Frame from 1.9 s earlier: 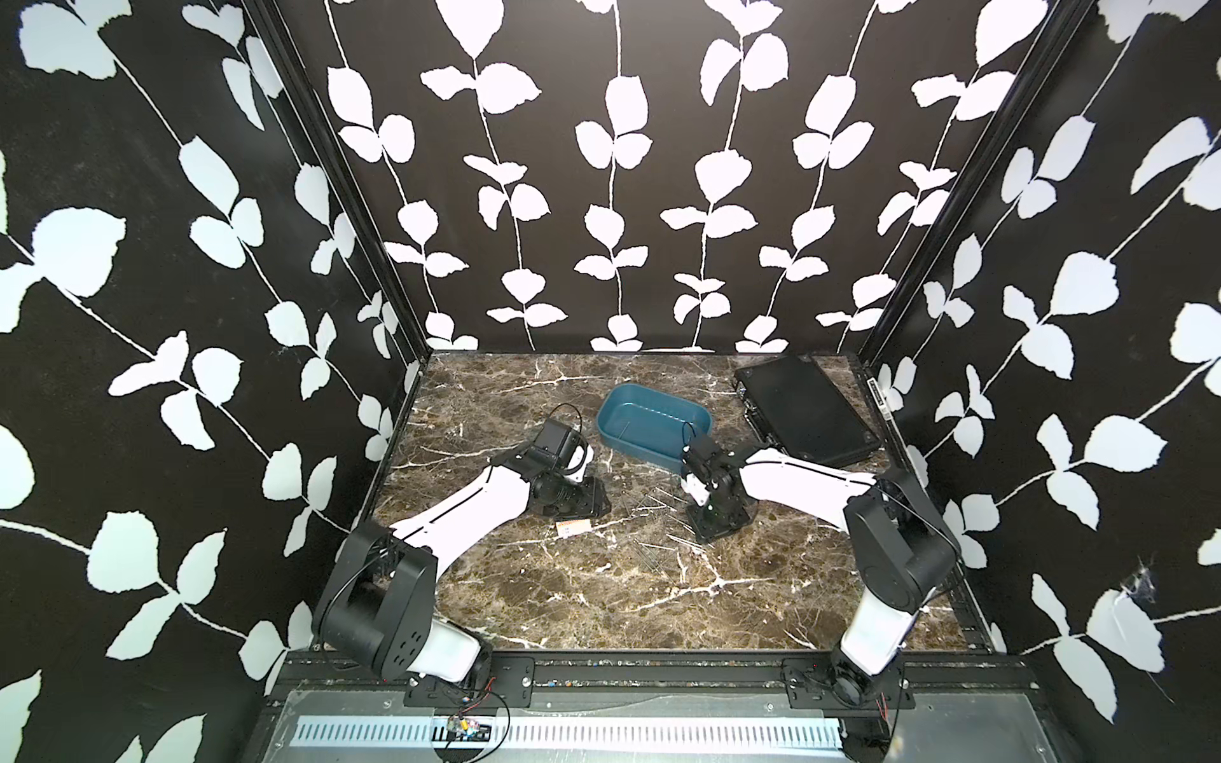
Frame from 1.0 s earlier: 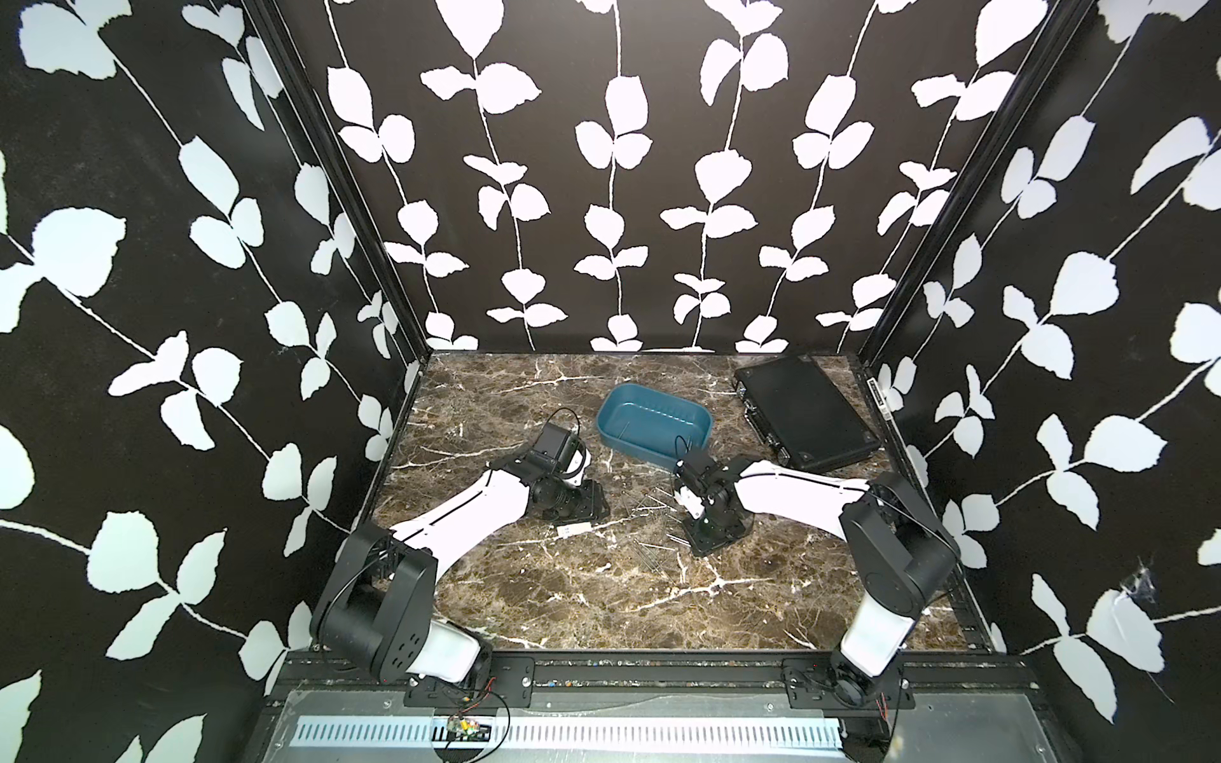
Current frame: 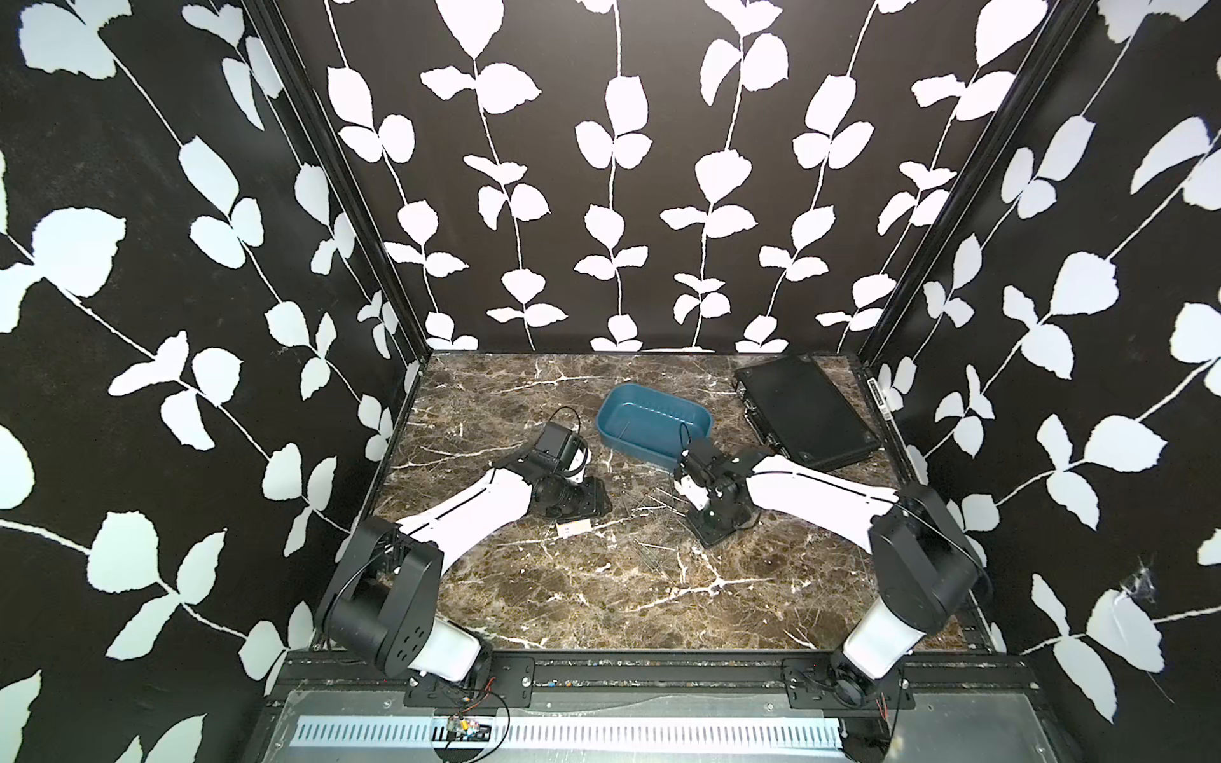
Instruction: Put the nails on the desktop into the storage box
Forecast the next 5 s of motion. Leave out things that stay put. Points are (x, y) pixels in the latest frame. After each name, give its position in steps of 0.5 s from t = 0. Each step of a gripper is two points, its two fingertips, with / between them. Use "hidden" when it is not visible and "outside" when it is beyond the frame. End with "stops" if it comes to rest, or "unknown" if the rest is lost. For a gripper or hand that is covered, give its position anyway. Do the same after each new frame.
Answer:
small metal nail: (693, 534) (681, 487) (672, 450) (672, 450) (674, 453) (675, 454) (675, 454) (675, 454) (675, 454) (675, 454) hidden
robot's left gripper: (592, 513)/(614, 509) (593, 511)/(614, 507) (586, 512)/(608, 509) (582, 514)/(604, 512) (583, 514)/(605, 512) (588, 510)/(610, 508) (591, 517)/(613, 514) (590, 517)/(611, 515) (590, 517)/(611, 515) (603, 501)/(623, 499) (629, 468)/(644, 463)
robot's right gripper: (705, 539)/(705, 538) (688, 491)/(688, 491) (664, 446)/(664, 446) (663, 444)/(663, 444) (660, 444)/(670, 451) (690, 476)/(704, 477) (698, 538)/(713, 533) (698, 537)/(701, 535) (704, 530)/(704, 530) (686, 484)/(686, 484) (651, 455)/(651, 455)

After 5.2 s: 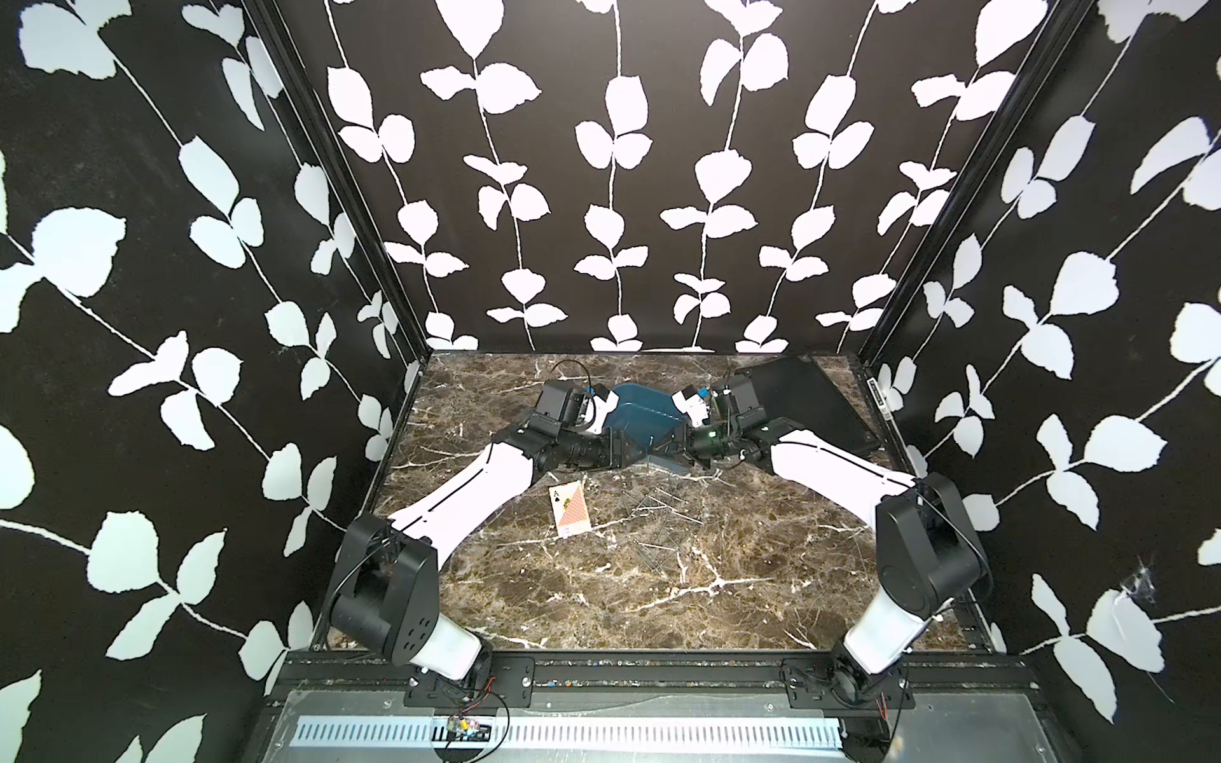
robot's left gripper: (629, 458)/(645, 455) (608, 448)/(630, 454) (638, 448)/(655, 451) (647, 460)/(660, 462) (653, 460)/(654, 460) (657, 466)/(657, 466) (656, 484)/(657, 484) (653, 498)/(653, 498) stops
robot's right gripper: (649, 452)/(649, 452) (651, 451)/(651, 451) (650, 444)/(650, 444) (647, 435)/(647, 435) (650, 440)/(650, 441) (673, 441)/(691, 446) (683, 482)/(692, 452) (662, 480)/(661, 449) (654, 494)/(649, 466) (649, 490)/(644, 474) (657, 497)/(650, 477)

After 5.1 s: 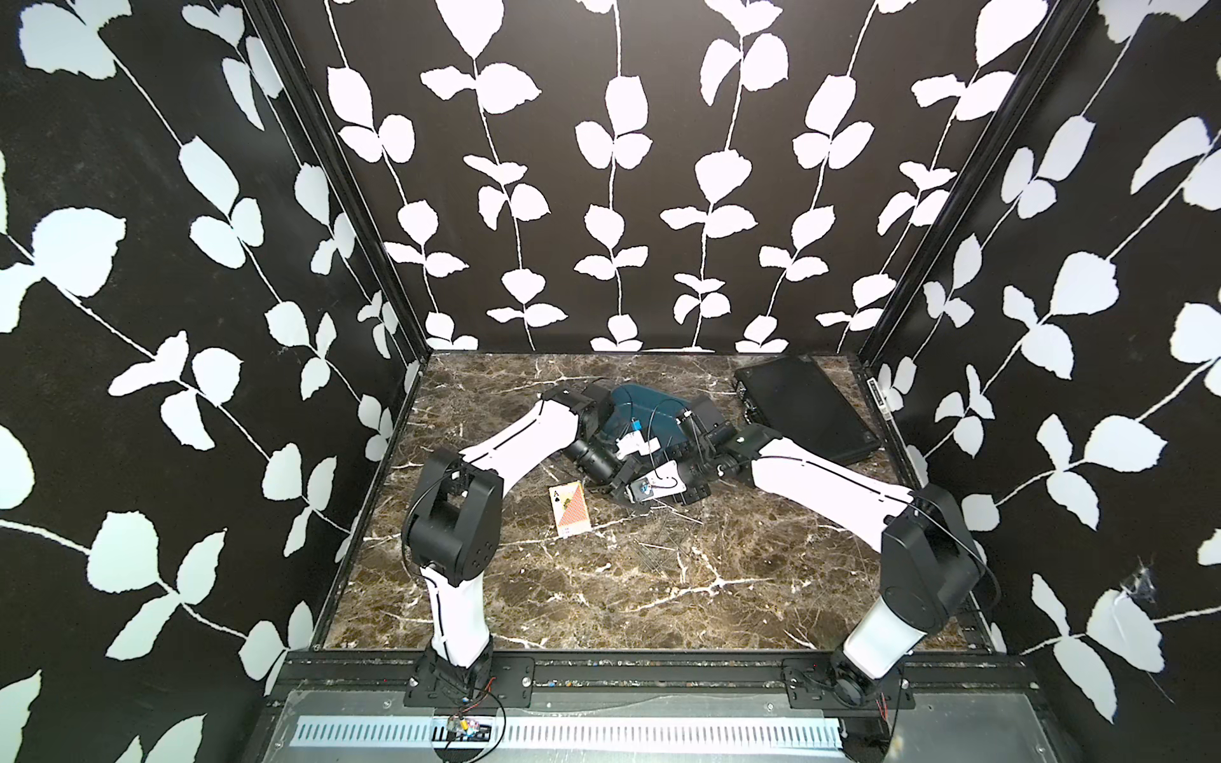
robot's left gripper: (650, 508)/(651, 508) (650, 506)/(650, 506) (609, 476)/(635, 473) (575, 458)/(605, 450) (571, 466)/(604, 457) (570, 475)/(605, 468) (577, 497)/(614, 496) (572, 516)/(608, 514) stops
robot's right gripper: (657, 496)/(650, 478) (657, 489)/(656, 489) (669, 483)/(669, 482) (663, 429)/(663, 429) (663, 446)/(663, 446) (661, 447)/(672, 451) (649, 423)/(660, 424) (662, 530)/(675, 520) (660, 554)/(670, 540) stops

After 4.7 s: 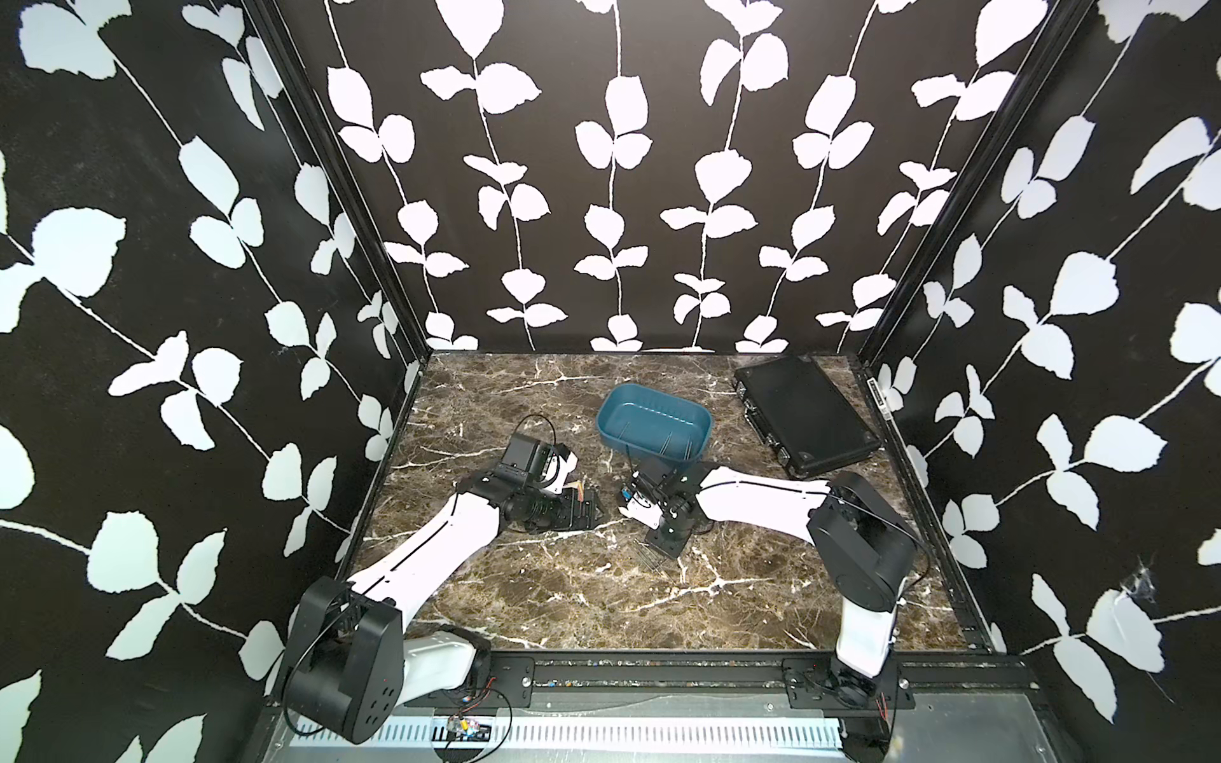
small metal nail: (654, 546) (654, 546) (654, 546) (681, 526) (698, 464) (693, 448) (685, 451) stops
robot's left gripper: (572, 521)/(609, 517) (572, 521)/(609, 517) (574, 517)/(610, 512) (575, 509)/(612, 504) (575, 503)/(612, 500) (569, 505)/(607, 501) (566, 506)/(605, 501) (570, 497)/(607, 492) (578, 508)/(615, 508) (619, 532)/(652, 551) (654, 541)/(679, 558)
robot's right gripper: (659, 552)/(666, 540) (661, 548)/(663, 545) (660, 543)/(660, 543) (670, 509)/(670, 509) (675, 445)/(675, 445) (671, 433)/(671, 433) (672, 439)/(668, 431) (659, 409)/(660, 389) (680, 461)/(696, 451) (707, 502)/(726, 507) (720, 510)/(737, 520)

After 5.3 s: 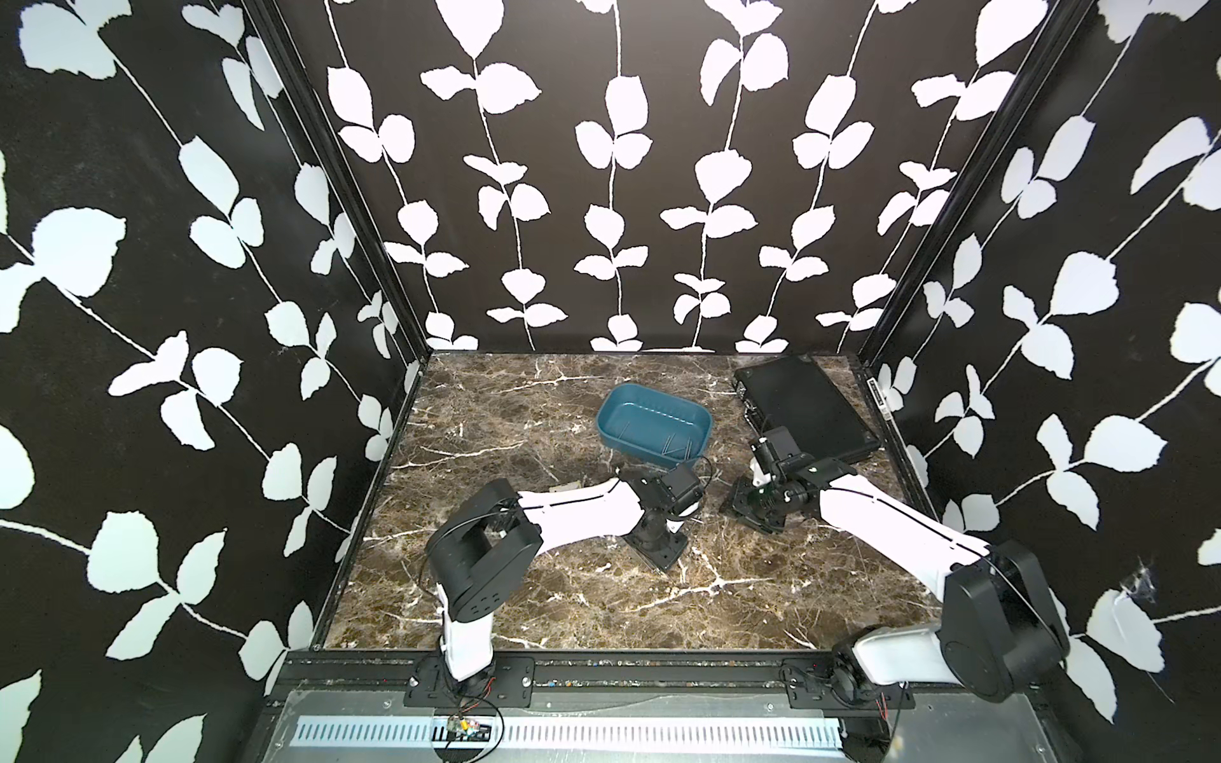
robot's left gripper: (658, 550)/(677, 565) (669, 557)/(682, 568) (672, 557)/(678, 563) (674, 559)/(675, 559) (696, 556)/(696, 556) (676, 487)/(676, 487) (666, 420)/(666, 420) (670, 434)/(670, 434) (668, 444)/(672, 444) (656, 448)/(668, 448) (630, 452)/(644, 453)
robot's right gripper: (721, 511)/(739, 521) (725, 518)/(742, 528) (722, 515)/(740, 525) (721, 516)/(738, 527) (721, 516)/(738, 526) (722, 506)/(739, 516) (716, 489)/(734, 498) (723, 491)/(743, 498) (719, 498)/(741, 504) (682, 519)/(703, 516) (683, 538)/(697, 532)

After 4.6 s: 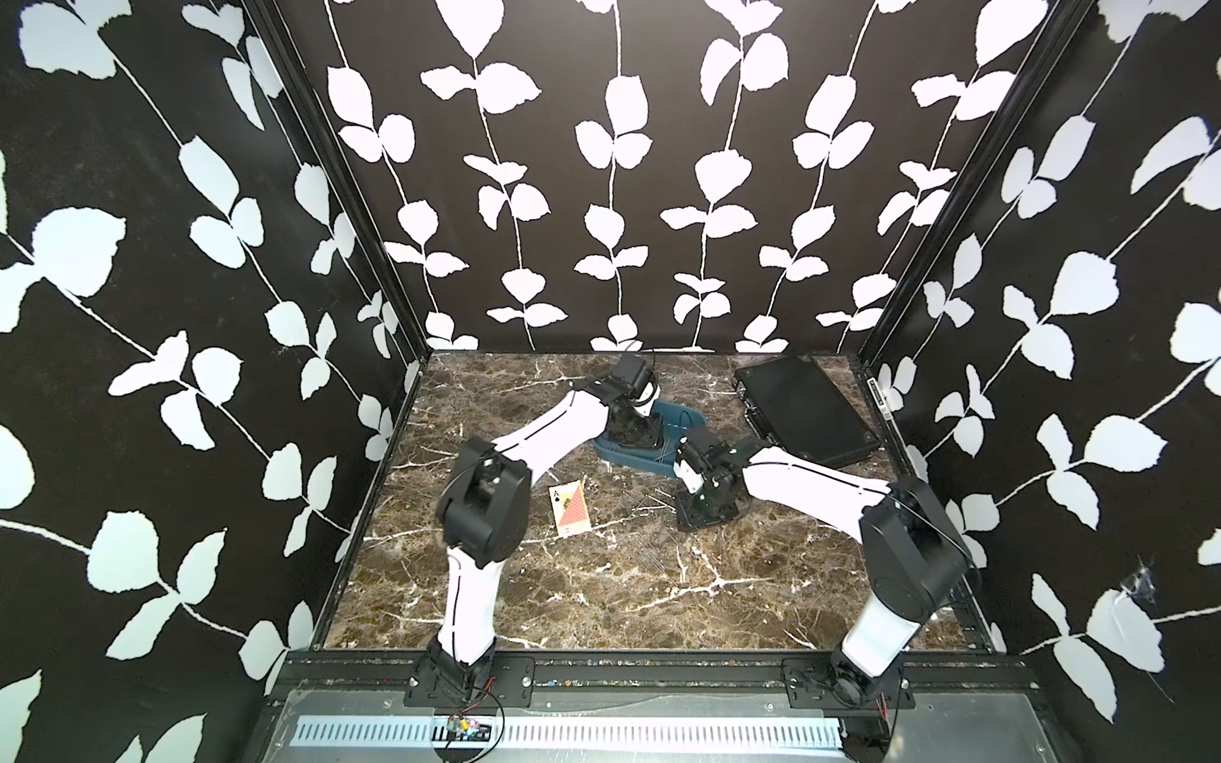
robot's left gripper: (653, 442)/(665, 443) (625, 462)/(639, 463) (611, 484)/(626, 485) (608, 489)/(624, 490) (605, 492)/(621, 493) (599, 488)/(615, 488) (587, 481)/(603, 479) (573, 490)/(591, 488) (575, 495)/(594, 493) (581, 496)/(601, 493) (589, 505)/(610, 502)
robot's right gripper: (679, 528)/(700, 523) (683, 542)/(696, 536) (680, 555)/(691, 548) (680, 553)/(687, 549) (681, 553)/(681, 553) (681, 533)/(681, 533) (676, 449)/(676, 449) (657, 444)/(657, 444) (664, 457)/(664, 457) (667, 453)/(676, 455) (690, 503)/(704, 498)

